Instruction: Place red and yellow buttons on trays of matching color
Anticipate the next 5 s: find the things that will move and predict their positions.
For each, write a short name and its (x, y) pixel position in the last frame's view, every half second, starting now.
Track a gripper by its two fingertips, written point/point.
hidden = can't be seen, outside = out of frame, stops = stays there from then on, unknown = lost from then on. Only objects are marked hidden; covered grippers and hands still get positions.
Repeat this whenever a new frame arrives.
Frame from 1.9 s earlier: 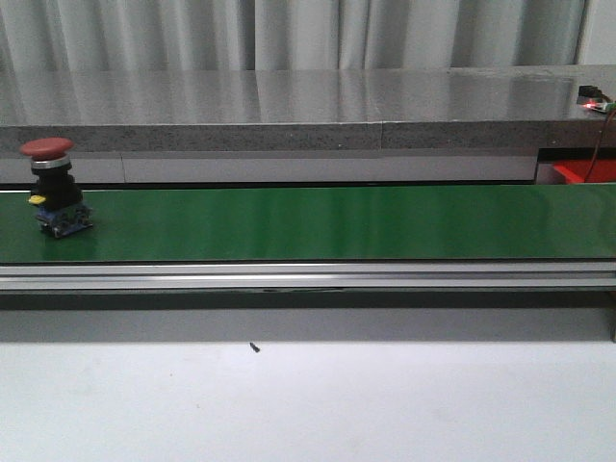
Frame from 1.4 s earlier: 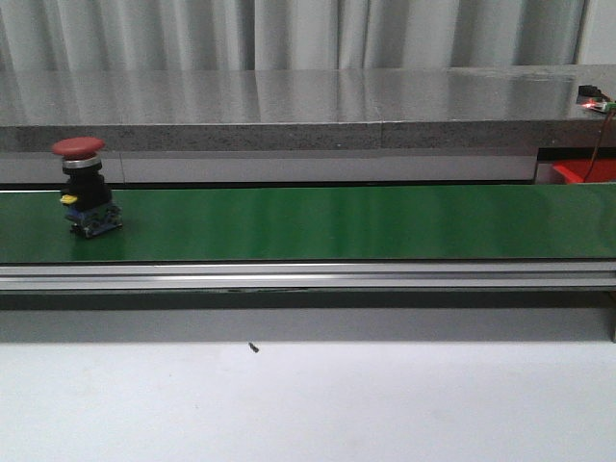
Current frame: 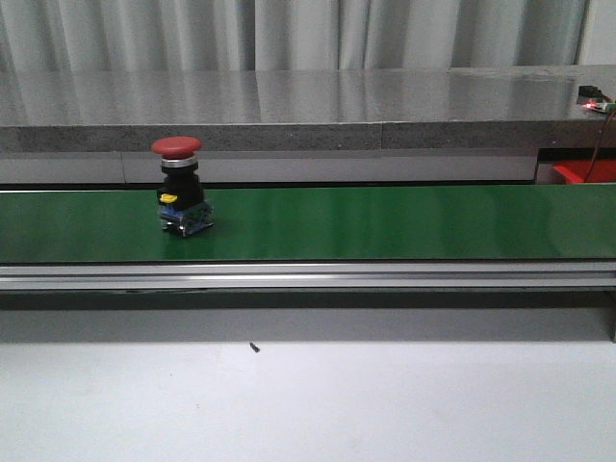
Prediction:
red push button: (182, 187) (217, 186) (249, 186) (283, 185) (317, 185) (352, 184) (386, 184) (415, 183) (482, 112) hidden hidden
yellow push button: hidden hidden (3, 185) (17, 184) (42, 183) (76, 183) (108, 182) (141, 182) (178, 182) (214, 181) (248, 181)
robot's right gripper: outside outside outside outside (492, 64)/(549, 75) (387, 115)/(440, 119) (369, 140)/(421, 142) (383, 161)/(410, 160) (550, 34)/(579, 37) outside outside

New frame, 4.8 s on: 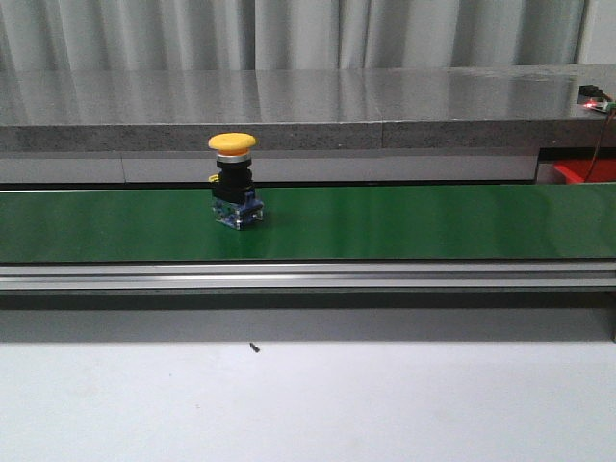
yellow push button: (236, 181) (266, 181) (297, 181) (330, 180) (364, 179) (404, 179) (441, 179) (473, 178) (608, 87) hidden hidden
robot's right gripper: outside outside outside outside outside (541, 82)/(577, 85) (446, 125)/(480, 120) (443, 152)/(466, 148) (590, 46)/outside outside outside

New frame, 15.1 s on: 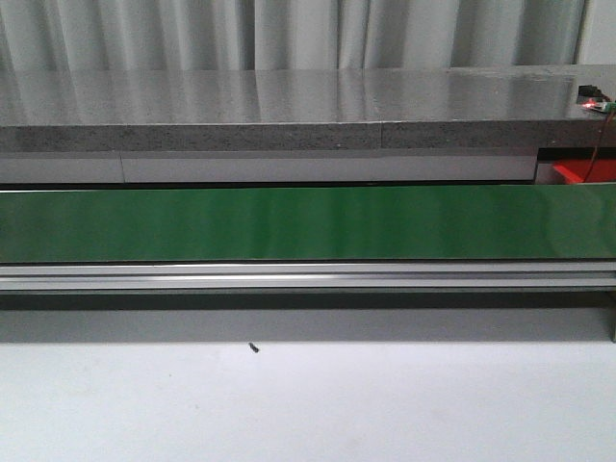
red push button: hidden hidden (4, 188) (32, 187) (59, 186) (90, 186) (123, 185) (153, 185) (185, 184) (216, 184) (247, 184)

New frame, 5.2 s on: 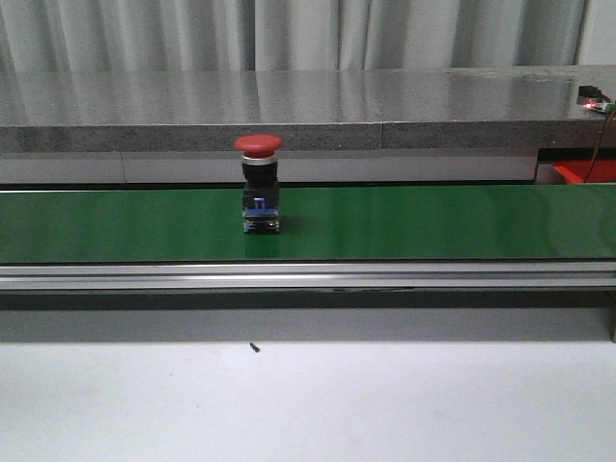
red push button: (260, 184) (293, 183) (325, 183) (359, 182) (393, 182) (425, 182) (450, 183) (463, 181) hidden hidden hidden
red push button: hidden hidden (4, 201) (19, 193) (47, 192) (81, 192) (113, 192) (145, 191) (178, 191) (212, 190) (238, 190)
robot's right gripper: outside outside outside outside (498, 106)/(549, 112) (429, 132)/(476, 136) (419, 160)/(463, 162) (461, 103)/(489, 108) outside outside outside

